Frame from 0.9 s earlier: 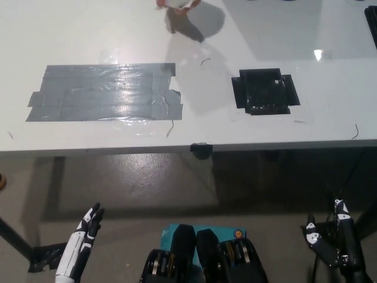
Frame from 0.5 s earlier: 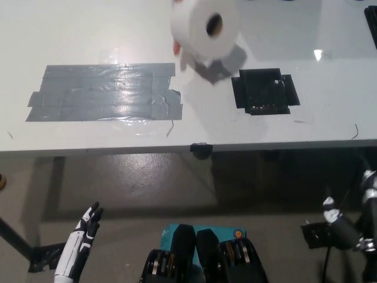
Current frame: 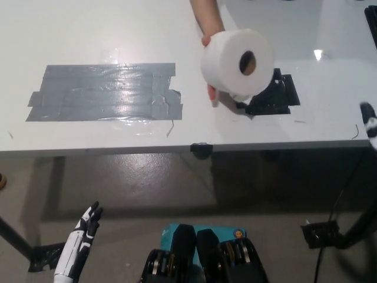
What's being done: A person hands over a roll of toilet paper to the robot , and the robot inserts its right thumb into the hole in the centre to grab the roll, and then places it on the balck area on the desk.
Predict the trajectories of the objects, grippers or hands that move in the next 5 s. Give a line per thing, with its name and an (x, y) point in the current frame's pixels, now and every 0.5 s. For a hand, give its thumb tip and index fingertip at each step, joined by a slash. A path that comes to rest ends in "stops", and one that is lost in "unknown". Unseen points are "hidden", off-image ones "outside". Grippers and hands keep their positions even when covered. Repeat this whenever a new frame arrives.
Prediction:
white toilet paper roll: (237, 63) (249, 64) (250, 65) (254, 65) (254, 65) (255, 61) (258, 58) (253, 69) (246, 67) (241, 63) (246, 34)
left robot hand: (98, 223)/(97, 202) (97, 223)/(97, 202) (98, 219)/(97, 198) (98, 217)/(97, 196) (97, 214)/(97, 193) (97, 212)/(97, 191) (97, 211)/(97, 190) (98, 211)/(98, 189) (98, 208)/(99, 187) (99, 206)/(99, 185) (100, 203)/(100, 181)
right robot hand: (363, 103)/(376, 80) (295, 62)/(340, 0) (282, 54)/(295, 0) (268, 56)/(266, 0) (260, 59)/(253, 0) (260, 58)/(254, 1) (263, 58)/(255, 4) (259, 70)/(250, 28) (249, 64)/(238, 32) (245, 61)/(243, 31) (259, 35)/(269, 10)
human hand: (205, 41)/(214, 104) (213, 45)/(228, 101) (214, 45)/(231, 107) (216, 48)/(235, 111) (215, 51)/(235, 112) (215, 51)/(237, 109) (217, 50)/(241, 108) (214, 57)/(235, 114) (208, 60)/(234, 113) (203, 61)/(226, 107) (204, 75)/(232, 87)

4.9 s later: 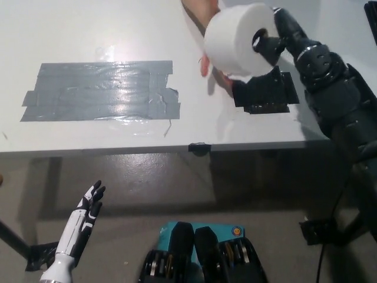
white toilet paper roll: (243, 40) (260, 10) (275, 3) (284, 25) (284, 57) (284, 73) (280, 73) (269, 67) stops
left robot hand: (100, 203)/(100, 181) (100, 202)/(100, 181) (97, 211)/(96, 189) (94, 211)/(94, 191) (95, 209)/(95, 188) (96, 206)/(95, 184) (96, 203)/(95, 181) (95, 200)/(95, 179) (97, 189)/(97, 168) (99, 181)/(99, 160) (101, 182)/(101, 161)
right robot hand: (254, 43)/(264, 13) (281, 4)/(292, 0) (297, 1)/(306, 0) (298, 25)/(313, 1) (293, 58)/(305, 28) (293, 71)/(296, 41) (290, 70)/(290, 37) (283, 48)/(282, 14) (294, 43)/(309, 6) (298, 66)/(318, 23) (277, 175)/(269, 115)

